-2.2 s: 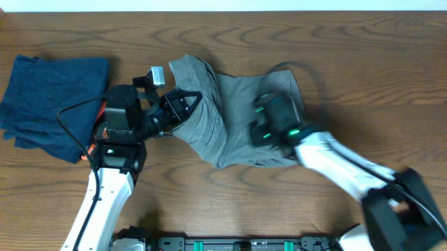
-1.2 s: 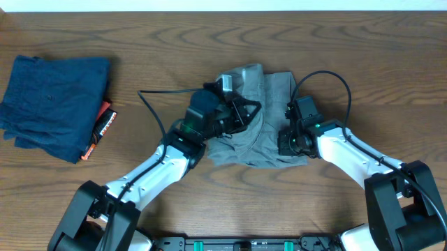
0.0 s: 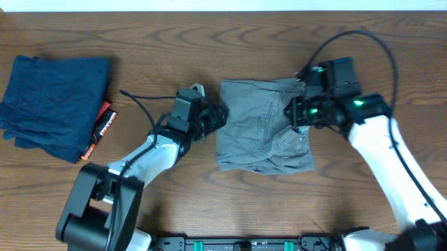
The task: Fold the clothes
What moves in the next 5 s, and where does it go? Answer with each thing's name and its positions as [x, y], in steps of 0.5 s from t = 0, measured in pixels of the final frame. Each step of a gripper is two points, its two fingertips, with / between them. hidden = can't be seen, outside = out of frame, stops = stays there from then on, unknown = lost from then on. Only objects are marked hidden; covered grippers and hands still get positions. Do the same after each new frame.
grey shorts: [264, 125] [276, 128] [286, 126] [294, 125] [298, 132] [301, 136] [300, 136] [299, 137] [307, 141] [215, 100] [107, 70]
robot's left gripper: [217, 119]/[227, 113] [230, 159]/[239, 154] [223, 107]/[240, 104] [226, 108]/[242, 107] [245, 141]/[245, 141] [245, 152]/[269, 152] [244, 117]/[269, 122] [257, 109]/[281, 113] [274, 122]/[279, 123] [209, 86]/[210, 86] [76, 59]/[77, 58]
robot's right gripper: [283, 113]/[289, 113] [287, 164]/[291, 164] [317, 116]/[326, 119] [299, 115]/[309, 116] [304, 126]/[313, 127] [322, 133]/[332, 134] [322, 133]/[331, 134] [321, 133]/[331, 134] [320, 133]/[330, 134] [335, 130]/[346, 133] [342, 130]/[353, 134]

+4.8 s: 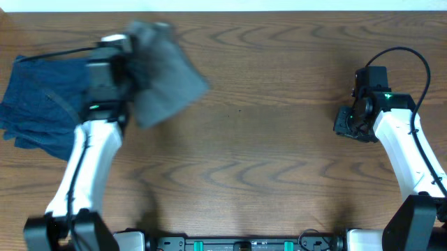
grey shorts: [161, 75] [96, 66] [83, 60] [73, 58] [62, 69] [62, 82] [73, 84] stops
robot's left gripper: [125, 63]/[125, 63] [52, 59]/[53, 59] [48, 49]/[49, 49] [37, 40]/[39, 39] [14, 82]/[15, 80] outside/[15, 94] outside/[7, 73] [112, 74]/[142, 60] [146, 158]/[178, 149] [140, 156]/[175, 150] [112, 159]/[153, 158]
robot's right gripper: [342, 129]/[353, 133] [342, 131]/[353, 134] [342, 132]/[353, 135] [342, 132]/[353, 135] [341, 132]/[353, 135] [341, 132]/[353, 135] [339, 131]/[355, 135] [321, 121]/[352, 130] [314, 136]/[347, 146] [316, 139]/[350, 149] [331, 147]/[368, 152]

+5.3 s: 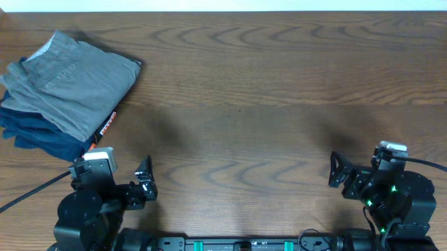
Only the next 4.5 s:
robot's left gripper: [107, 162]/[149, 158] [106, 163]/[148, 159] [106, 163]/[148, 158] [106, 163]/[148, 158] [106, 163]/[148, 158] [106, 163]/[148, 158] [97, 171]/[137, 161] [114, 143]/[149, 137] [124, 142]/[159, 141] [124, 142]/[159, 141]
robot's right gripper: [333, 153]/[370, 159] [330, 165]/[367, 172] [337, 146]/[377, 146] [326, 139]/[365, 136] stops

